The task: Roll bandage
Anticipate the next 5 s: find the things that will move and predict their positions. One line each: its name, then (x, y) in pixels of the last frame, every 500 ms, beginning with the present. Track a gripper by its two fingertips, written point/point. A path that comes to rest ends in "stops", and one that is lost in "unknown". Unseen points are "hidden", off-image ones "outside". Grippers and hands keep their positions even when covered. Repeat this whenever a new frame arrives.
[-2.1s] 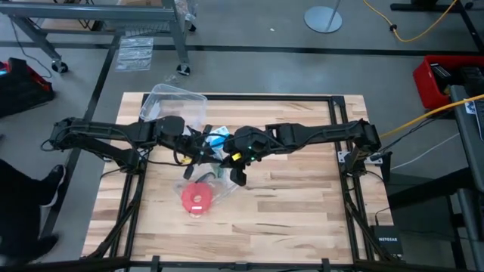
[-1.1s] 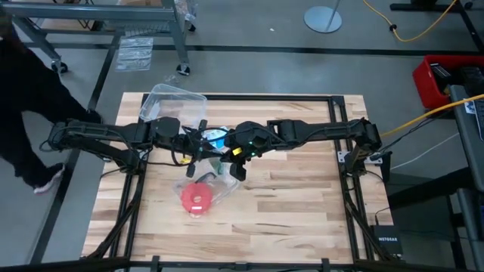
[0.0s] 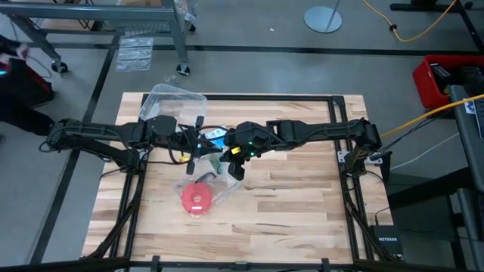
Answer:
clear plastic bag with green item: (215, 162) (213, 162) (208, 162) (209, 161) (210, 160) (211, 159) (210, 157) (213, 161) (222, 171) (236, 180) (267, 178)
robot's left gripper: (222, 146)/(222, 146) (219, 144)/(219, 144) (215, 148)/(215, 148) (215, 152)/(215, 152) (216, 151)/(216, 151) (216, 145)/(216, 145) (215, 140)/(215, 140) (213, 134)/(213, 134) (210, 131)/(210, 131) (213, 155)/(212, 162) (234, 163)/(232, 171)
robot's right gripper: (221, 165)/(221, 164) (219, 170)/(220, 164) (215, 167)/(216, 162) (215, 164)/(216, 159) (216, 163)/(216, 162) (217, 164)/(218, 163) (217, 166)/(217, 165) (217, 168)/(218, 167) (222, 172)/(222, 171) (240, 182)/(240, 181) (282, 176)/(282, 175)

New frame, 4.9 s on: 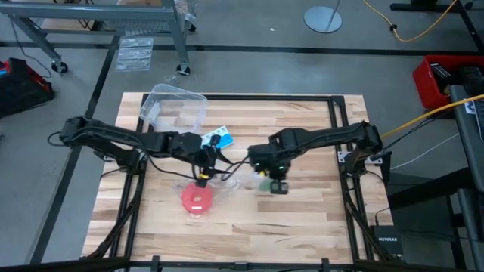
clear plastic bag with green item: (265, 181) (276, 165) (281, 155) (262, 166) (242, 177) (245, 179) (245, 179) (244, 179) (243, 177) stops
robot's left gripper: (231, 165)/(229, 173) (235, 152)/(234, 160) (243, 151)/(241, 159) (249, 157)/(246, 164) (247, 163)/(244, 170) (249, 160)/(246, 168) (253, 176)/(248, 183) (250, 183)/(249, 185) (251, 180)/(251, 180) (252, 175)/(252, 175) (251, 171)/(251, 171)
robot's right gripper: (271, 179)/(271, 178) (302, 160)/(302, 160) (282, 165)/(282, 164) (263, 181)/(262, 180) (252, 182)/(252, 182) (253, 188)/(252, 187) (252, 187)/(252, 187) (252, 187)/(252, 186) (249, 180)/(249, 175) (250, 183)/(250, 178) (251, 182)/(251, 180)

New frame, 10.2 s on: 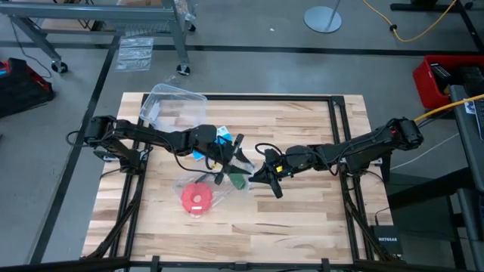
clear plastic bag with green item: (240, 177) (245, 180) (244, 178) (243, 178) (241, 178) (240, 176) (240, 172) (243, 164) (239, 141) (208, 115) (177, 115)
robot's left gripper: (254, 167)/(251, 173) (253, 169)/(250, 175) (251, 176)/(248, 182) (253, 175)/(250, 181) (252, 176)/(252, 176) (254, 171)/(254, 171) (255, 164)/(255, 164) (256, 153)/(256, 153) (252, 132)/(252, 132) (219, 98)/(219, 98) (195, 99)/(195, 99)

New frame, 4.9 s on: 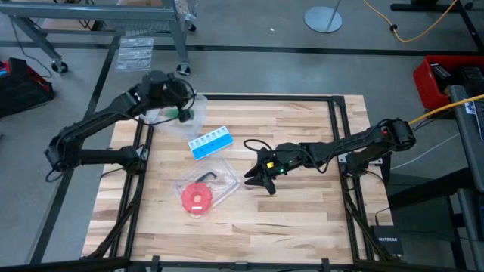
red round tape dispenser: (197, 198) (197, 198) (197, 198) (197, 198) (197, 198) (197, 198) (197, 198) (200, 199) (211, 203) (218, 208) (225, 212)
clear plastic lid: (209, 187) (209, 187) (209, 187) (209, 187) (209, 187) (209, 187) (209, 187) (210, 188) (218, 192) (222, 196) (227, 199)
black hex key in clear bag: (205, 178) (205, 178) (205, 178) (205, 178) (205, 178) (205, 178) (205, 178) (207, 179) (214, 182) (220, 186) hidden
robot's left gripper: (197, 96)/(197, 96) (187, 104)/(188, 106) (185, 93)/(190, 100) (182, 124)/(184, 130) (171, 158)/(172, 161) (174, 178)/(175, 180) (178, 184)/(180, 187) (186, 188)/(190, 194) (202, 195)/(207, 199) (203, 196)/(209, 201) (215, 204)/(220, 209)
robot's right gripper: (245, 183)/(245, 177) (245, 183)/(245, 177) (245, 183)/(245, 177) (241, 186)/(242, 180) (227, 194)/(228, 188) (225, 198)/(227, 194) stops

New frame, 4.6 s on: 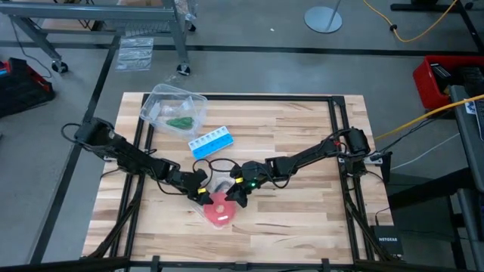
red round tape dispenser: (219, 209) (226, 212) (229, 213) (228, 206) (223, 197) (221, 196) (219, 196) stops
robot's left gripper: (206, 199)/(212, 203) (216, 204)/(221, 209) (214, 204)/(219, 208) (216, 195)/(218, 196) (210, 179)/(210, 179) (205, 162)/(206, 162) (212, 168)/(212, 168) (215, 182)/(215, 182) (215, 187)/(215, 187) (213, 180)/(215, 182) (207, 186)/(211, 193)
robot's right gripper: (225, 199)/(227, 194) (225, 198)/(227, 193) (225, 198)/(227, 193) (227, 202)/(228, 197) (227, 198)/(228, 193) (230, 196)/(230, 192) (249, 177)/(250, 174) (248, 181)/(248, 180) stops

